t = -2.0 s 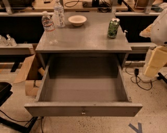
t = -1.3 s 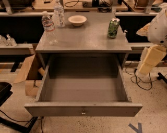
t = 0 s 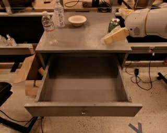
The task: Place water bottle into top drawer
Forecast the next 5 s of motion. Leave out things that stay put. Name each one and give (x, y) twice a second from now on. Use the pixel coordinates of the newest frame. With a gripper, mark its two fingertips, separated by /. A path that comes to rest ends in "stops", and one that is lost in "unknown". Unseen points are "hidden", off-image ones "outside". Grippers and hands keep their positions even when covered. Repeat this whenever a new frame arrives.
robot gripper: (102, 42)/(120, 10) (98, 39)/(115, 9) (88, 33)/(104, 7) (76, 34)/(91, 11) (64, 35)/(78, 16) (54, 34)/(69, 18) (51, 30)/(68, 15) (46, 31)/(64, 16) (41, 32)/(59, 18) (37, 32)/(54, 18) (37, 27)/(49, 18)

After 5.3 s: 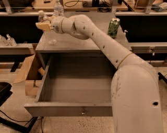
clear water bottle with red label: (47, 29) (46, 29) (45, 28) (54, 36) (62, 44) (74, 52) (85, 59) (90, 65) (89, 69) (87, 73) (87, 75)
robot gripper: (37, 24)/(45, 18) (36, 24)/(45, 18) (35, 23)/(44, 16) (43, 32)/(52, 24) (52, 41)/(61, 31) (64, 49)/(72, 39) (77, 58)/(84, 48) (83, 64)/(89, 55) (82, 67)/(88, 59) (80, 71)/(87, 63) (80, 73)/(87, 65)

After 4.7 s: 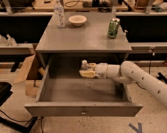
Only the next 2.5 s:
clear water bottle with red label: (87, 74) (87, 75) (86, 76) (82, 77) (78, 78) (76, 78)
robot gripper: (80, 72)/(87, 64) (80, 73)/(87, 65) (80, 74)/(87, 66) (80, 77)/(87, 65) (79, 80)/(88, 64) (79, 82)/(88, 63)

